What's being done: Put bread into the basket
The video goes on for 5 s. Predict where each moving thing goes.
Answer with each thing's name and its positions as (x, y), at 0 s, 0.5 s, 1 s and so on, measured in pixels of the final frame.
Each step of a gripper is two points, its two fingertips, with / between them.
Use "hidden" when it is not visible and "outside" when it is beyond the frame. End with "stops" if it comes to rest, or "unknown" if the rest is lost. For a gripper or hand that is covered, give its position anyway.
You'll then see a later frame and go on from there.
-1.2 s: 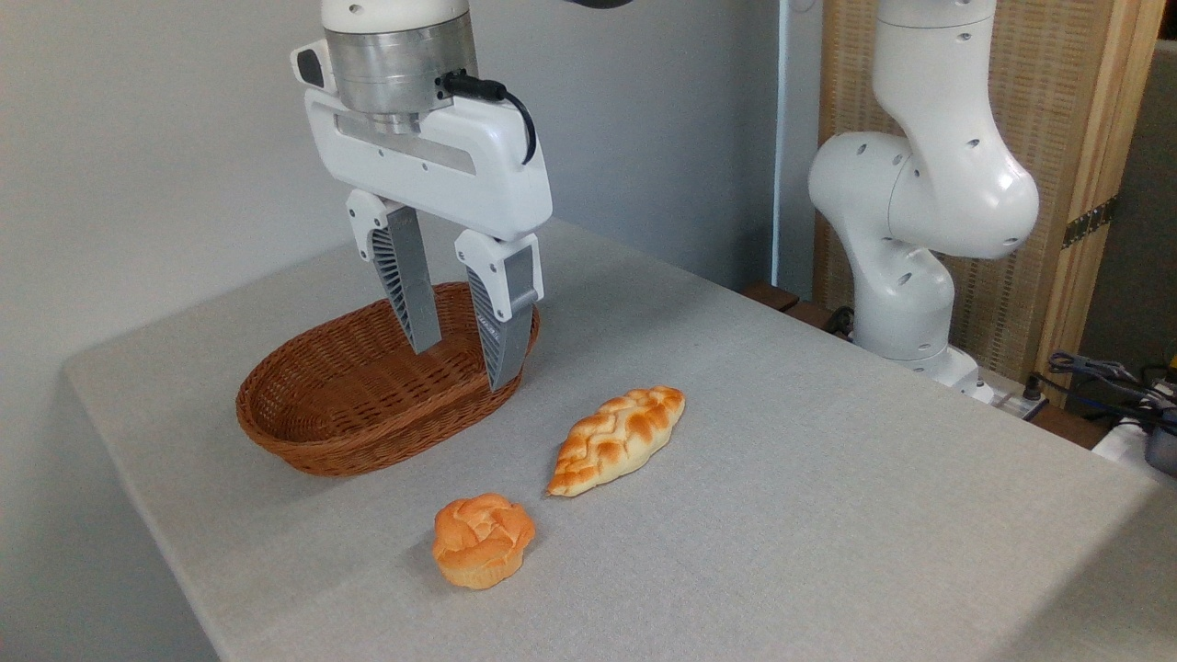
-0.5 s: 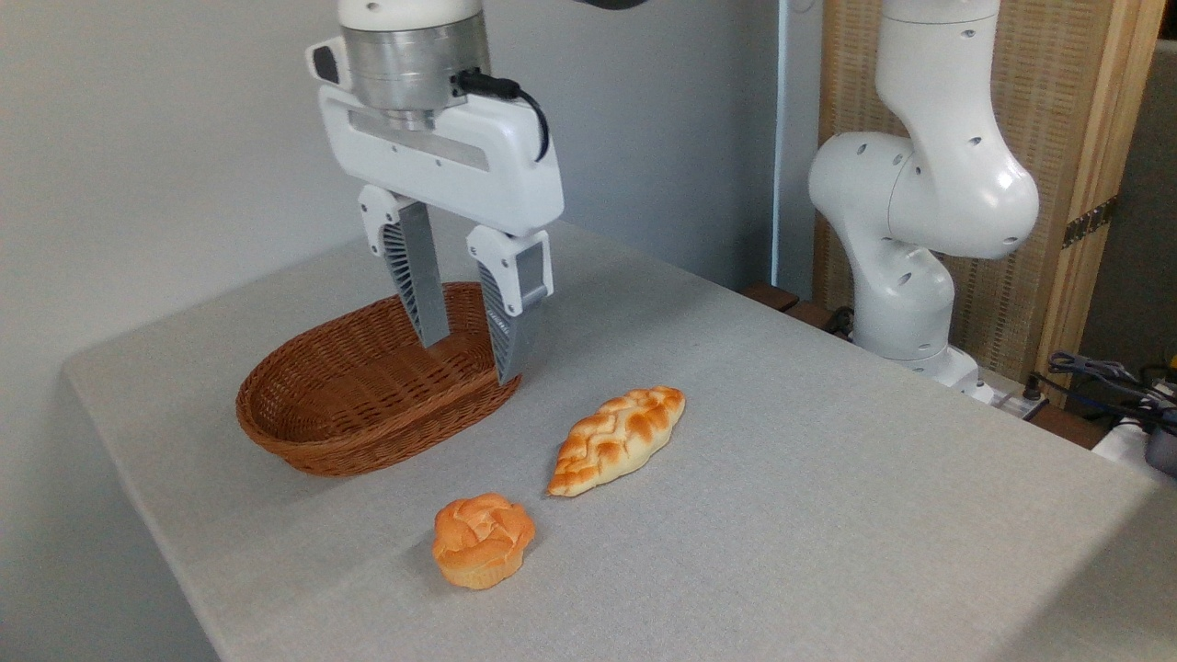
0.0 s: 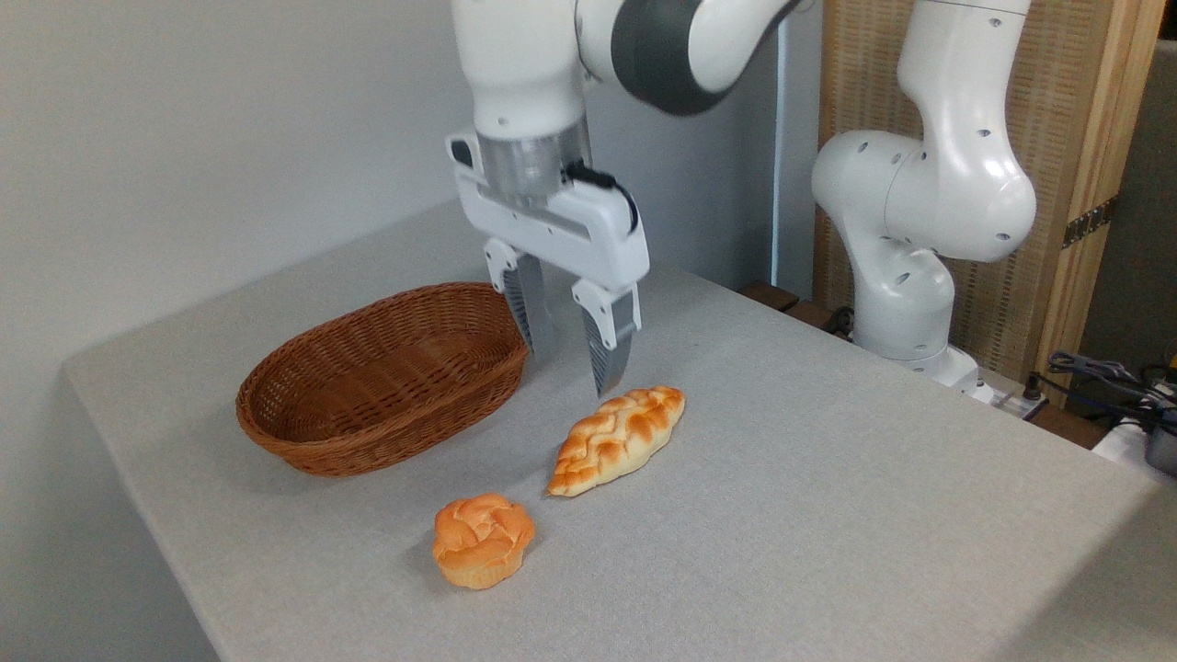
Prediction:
long braided bread: (616, 440) (617, 439) (618, 438) (620, 440) (620, 440) (582, 441) (543, 442) (520, 443) stops
robot gripper: (542, 357)/(609, 392) (570, 395)/(627, 431) (590, 416)/(640, 452) (590, 416)/(640, 454) (603, 428)/(629, 443) (531, 399)/(555, 414) (459, 370)/(482, 385) (444, 355)/(471, 378) (506, 370)/(543, 409) (522, 412)/(556, 454) (521, 420)/(553, 462)

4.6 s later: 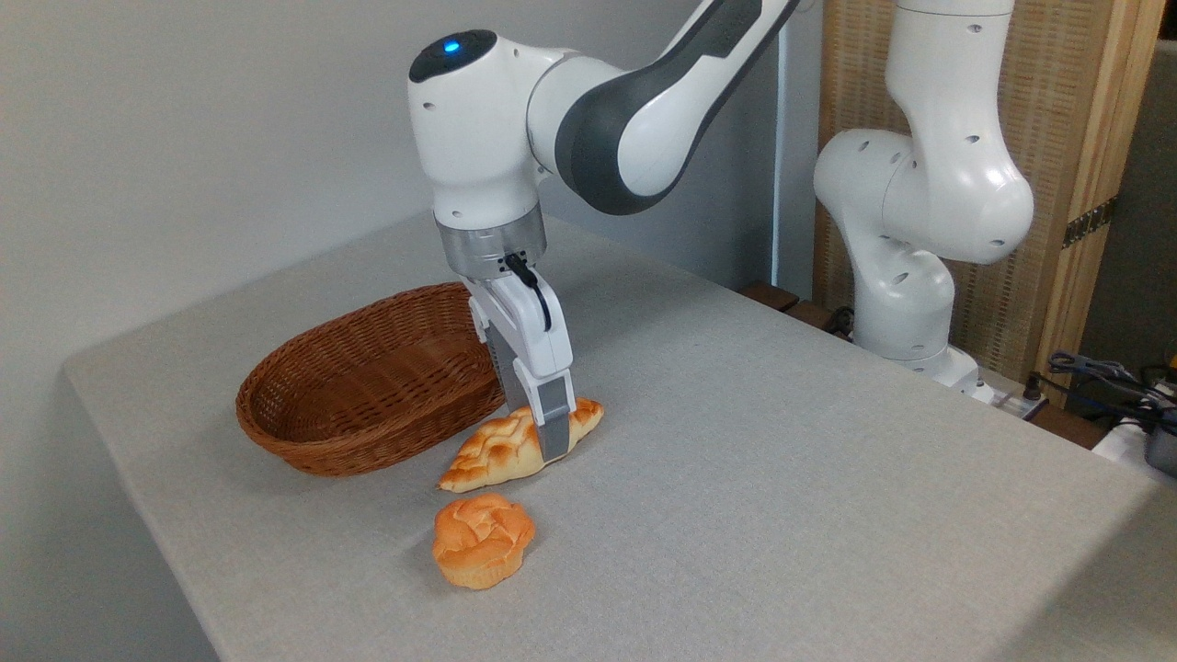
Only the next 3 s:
long braided bread: (520, 443) (519, 441) (520, 441) (496, 383) (422, 380) (375, 396) (383, 412)
robot gripper: (522, 416)/(555, 458) (520, 421)/(552, 463) (526, 430)/(541, 447) (498, 363)/(512, 379) (419, 344)/(434, 360) (363, 330)/(390, 357) (361, 314)/(405, 360)

